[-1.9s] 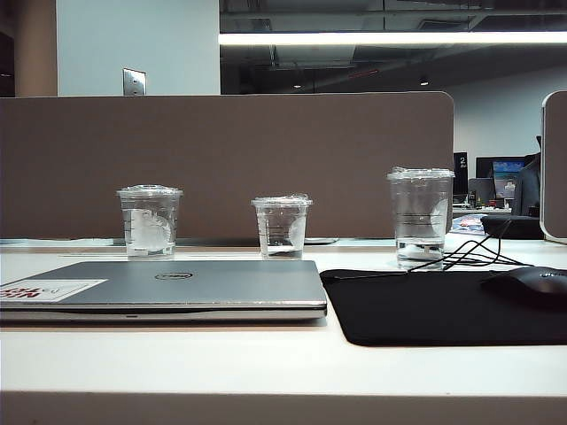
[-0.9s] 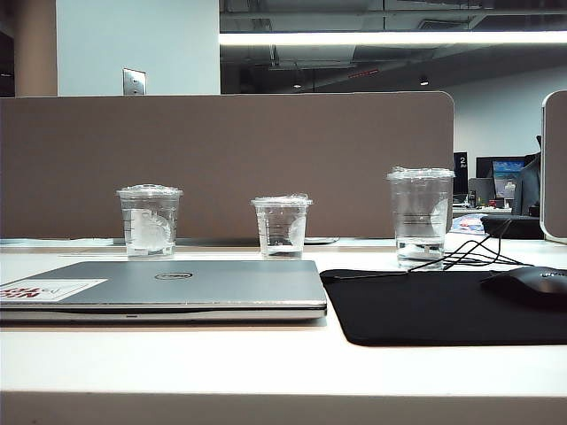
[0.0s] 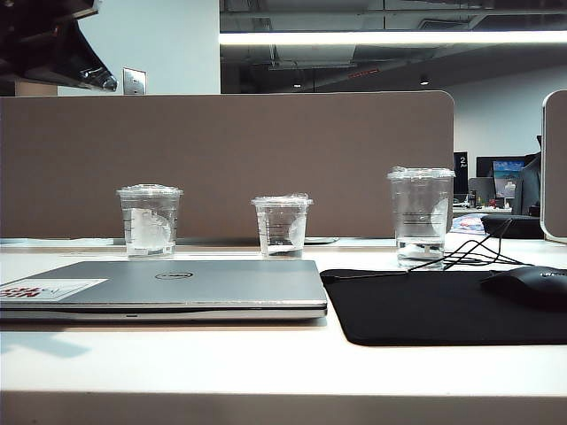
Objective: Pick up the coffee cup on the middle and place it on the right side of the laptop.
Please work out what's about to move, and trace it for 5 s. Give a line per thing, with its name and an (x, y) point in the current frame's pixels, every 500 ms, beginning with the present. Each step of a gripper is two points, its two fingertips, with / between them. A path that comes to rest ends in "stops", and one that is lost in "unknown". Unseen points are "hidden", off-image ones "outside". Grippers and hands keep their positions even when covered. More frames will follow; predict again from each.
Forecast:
robot's right gripper: outside (331, 14)/(345, 48) (286, 112)/(306, 131) (278, 170)/(303, 180) (281, 214)/(309, 215) (277, 231)/(305, 230) (272, 231)/(302, 232) (271, 220)/(300, 223) (269, 222)/(299, 227) (263, 219)/(291, 228) (261, 227)/(288, 236)

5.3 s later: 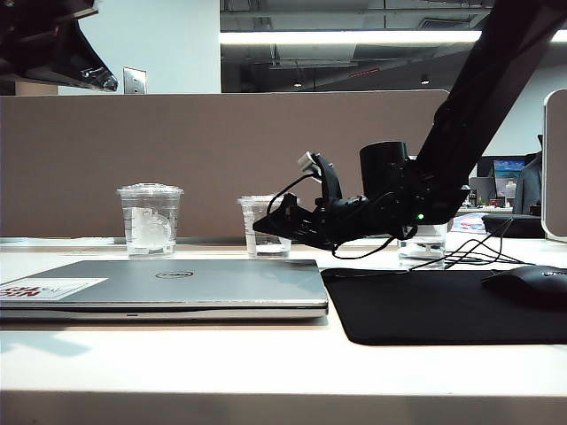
small clear plastic lidded cup: (268, 227) (269, 227) (272, 226) (273, 217) (275, 210) (294, 193) (315, 175) (324, 169) (344, 187) (364, 211) (376, 239)
robot's right gripper: (254, 227)/(282, 236) (255, 227)/(284, 236) (261, 229)/(279, 235) (261, 219)/(280, 226) (265, 206)/(282, 215) (282, 183)/(295, 193) (309, 166)/(323, 177) (314, 165)/(328, 176) (338, 174)/(356, 187) (355, 215)/(376, 226) (364, 237)/(387, 246)

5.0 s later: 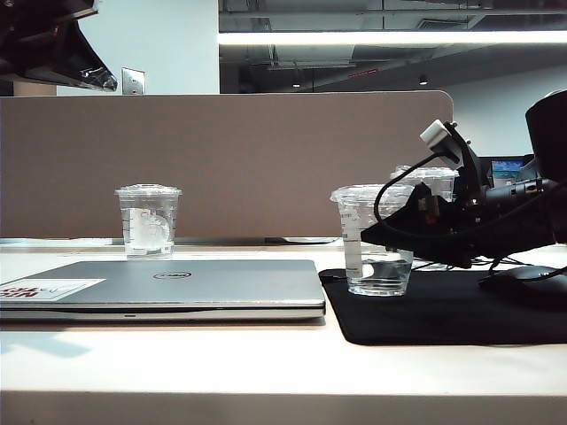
robot's left gripper: (114, 84)/(114, 84) (114, 84)/(114, 84) (114, 84)/(114, 84) (114, 84)/(114, 84) (114, 84)/(114, 84) (114, 84)/(114, 84) (114, 84)/(114, 84) (114, 84)/(114, 84) (69, 72)/(69, 72) outside outside
robot's right gripper: (364, 237)/(387, 246) (361, 243)/(384, 247) (359, 248)/(391, 251) (366, 256)/(402, 261) (385, 221)/(427, 231) (427, 184)/(456, 198) (496, 44)/(496, 44) outside outside stops

